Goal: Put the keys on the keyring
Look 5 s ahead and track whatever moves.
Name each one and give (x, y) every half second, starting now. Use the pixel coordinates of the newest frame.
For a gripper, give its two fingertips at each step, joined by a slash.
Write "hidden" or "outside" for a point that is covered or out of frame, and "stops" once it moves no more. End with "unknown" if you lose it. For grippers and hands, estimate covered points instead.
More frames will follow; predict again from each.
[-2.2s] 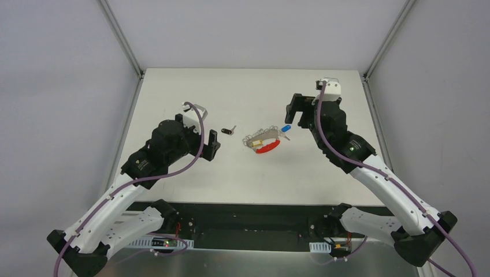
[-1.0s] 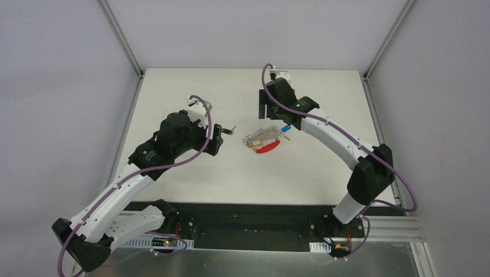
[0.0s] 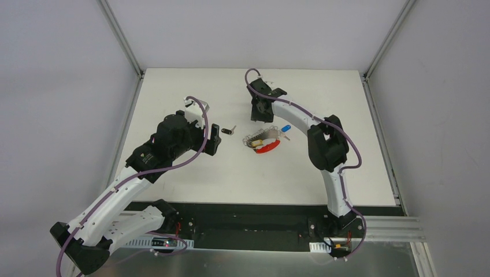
metal keyring holder with red handle: (263, 140) (263, 140) (263, 140) (264, 140) (265, 140) (264, 141) (262, 139) (254, 146) (245, 154) (241, 155) (239, 156)
robot's left gripper: (198, 129)/(221, 139) (198, 129)/(221, 139) (198, 129)/(221, 139) (198, 129)/(221, 139) (198, 129)/(221, 139) (198, 129)/(221, 139) (202, 130)/(223, 142) (218, 136)/(233, 153) (228, 136)/(235, 154) (233, 141)/(236, 154) (233, 147)/(234, 152)
robot's right gripper: (257, 120)/(265, 121) (259, 124)/(265, 125) (261, 128)/(265, 128) (263, 129)/(264, 129) (268, 128)/(268, 128) (268, 128)/(268, 128) (261, 124)/(261, 124) (250, 130)/(250, 130) (242, 140)/(242, 140) (238, 142)/(238, 142) (236, 142)/(236, 142)

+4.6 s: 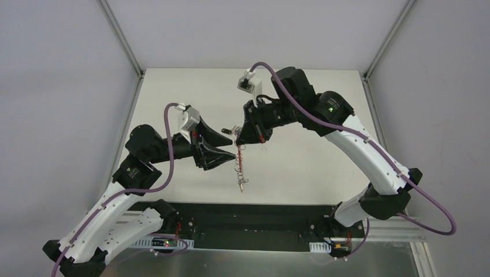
metal keyring holder with red handle: (240, 155) (239, 156) (237, 158) (235, 160) (233, 161) (231, 159) (230, 157) (230, 157) (230, 157) (230, 160) (228, 161)
robot's left gripper: (233, 142)/(236, 154) (233, 148)/(234, 152) (233, 144)/(235, 156) (233, 144)/(234, 152) (234, 146)/(234, 150) (235, 147)/(235, 156) (234, 149)/(234, 160) (229, 145)/(230, 163) (226, 141)/(228, 158) (226, 142)/(227, 153) (228, 146)/(228, 151)
robot's right gripper: (237, 142)/(237, 142) (236, 142)/(236, 142) (234, 146)/(234, 146) (229, 147)/(229, 147) (228, 147)/(228, 147) (228, 145)/(228, 145) (225, 141)/(225, 141) (226, 141)/(226, 141) (225, 142)/(225, 142) stops

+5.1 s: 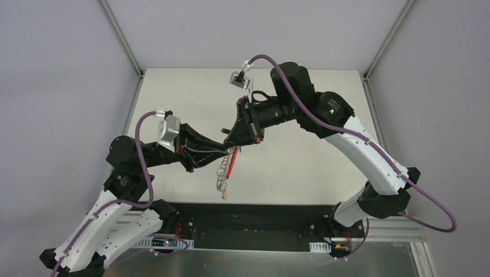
metal keyring holder with red handle: (228, 161) (230, 157) (228, 158) (227, 155) (225, 153) (223, 153) (221, 154) (218, 155) stops
robot's left gripper: (228, 147)/(228, 150) (230, 149)/(230, 150) (228, 148)/(228, 149) (226, 145)/(226, 146) (223, 141)/(223, 142) (220, 141)/(220, 142) (219, 143)/(219, 144) (217, 144)/(217, 145) stops
robot's right gripper: (224, 145)/(224, 145) (225, 146)/(225, 146) (227, 145)/(229, 141) (241, 152)/(244, 143) (239, 155)/(239, 145) (231, 160)/(230, 148) (226, 159)/(225, 147) (224, 159)/(223, 148) (223, 159)/(222, 148) (221, 158)/(220, 149) (217, 150)/(217, 149)

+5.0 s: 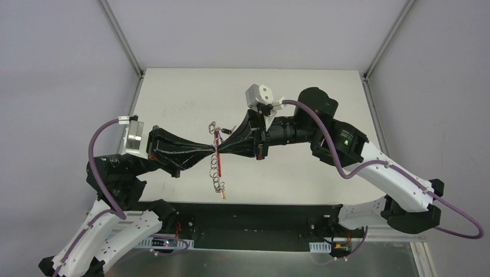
metal keyring holder with red handle: (217, 158) (218, 158) (224, 165) (230, 171) (234, 178) (231, 174) (227, 173) (227, 174) (226, 174) (230, 170) (230, 170)
robot's left gripper: (214, 146)/(214, 147) (215, 146)/(215, 148) (215, 148)/(216, 155) (206, 148)/(207, 162) (221, 147)/(221, 161) (224, 151)/(223, 165) (226, 157)/(223, 171) (227, 157)/(224, 170) (227, 158)/(225, 169) (227, 162)/(226, 168) (228, 162)/(228, 165)
robot's right gripper: (217, 150)/(217, 149) (219, 149)/(219, 149) (224, 154)/(224, 154) (231, 165)/(231, 165) (234, 170)/(234, 170) (231, 167)/(231, 166) (228, 165)/(228, 165) (228, 165)/(228, 165) (228, 164)/(228, 164) stops

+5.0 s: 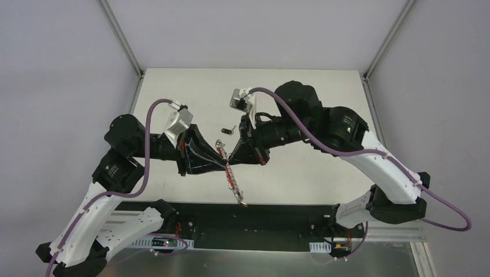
metal keyring holder with red handle: (230, 171) (228, 168) (227, 165) (228, 161) (226, 158) (224, 160) (225, 162) (225, 163) (222, 163) (219, 170) (224, 171)
robot's left gripper: (228, 162)/(227, 166) (231, 161)/(231, 162) (224, 158)/(224, 159) (225, 149)/(225, 149) (221, 148)/(221, 149) (219, 150)/(218, 151) (217, 151)/(217, 152) (216, 152)/(216, 153) (218, 151)/(218, 155) (215, 154)/(214, 162) (217, 154)/(216, 162)
robot's right gripper: (229, 160)/(229, 160) (231, 161)/(231, 161) (241, 167)/(242, 156) (234, 165)/(233, 152) (224, 165)/(224, 153) (220, 160)/(220, 148) (217, 156)/(217, 148) (215, 150)/(215, 150) (217, 151)/(217, 151) (222, 157)/(222, 157) (224, 159)/(224, 159)

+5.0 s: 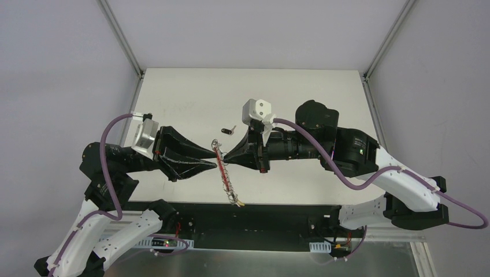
metal keyring holder with red handle: (224, 171) (224, 172) (222, 170) (221, 173) (222, 172) (223, 171) (220, 172) (217, 173) (216, 174) (240, 170) (256, 165)
robot's left gripper: (217, 154)/(216, 162) (217, 154)/(217, 162) (220, 155)/(219, 162) (221, 160)/(221, 161) (221, 159)/(221, 160) (221, 159)/(221, 160) (221, 159)/(220, 160) (220, 159)/(220, 160) (220, 159)/(219, 160) (214, 146)/(215, 160) (236, 129)/(243, 138)
robot's right gripper: (224, 159)/(224, 158) (223, 160)/(223, 160) (222, 159)/(222, 159) (221, 158)/(221, 158) (222, 162)/(223, 155) (227, 167)/(228, 156) (221, 166)/(221, 159) (221, 165)/(221, 161) (221, 164)/(221, 164) (238, 162)/(238, 162) (262, 157)/(262, 157)

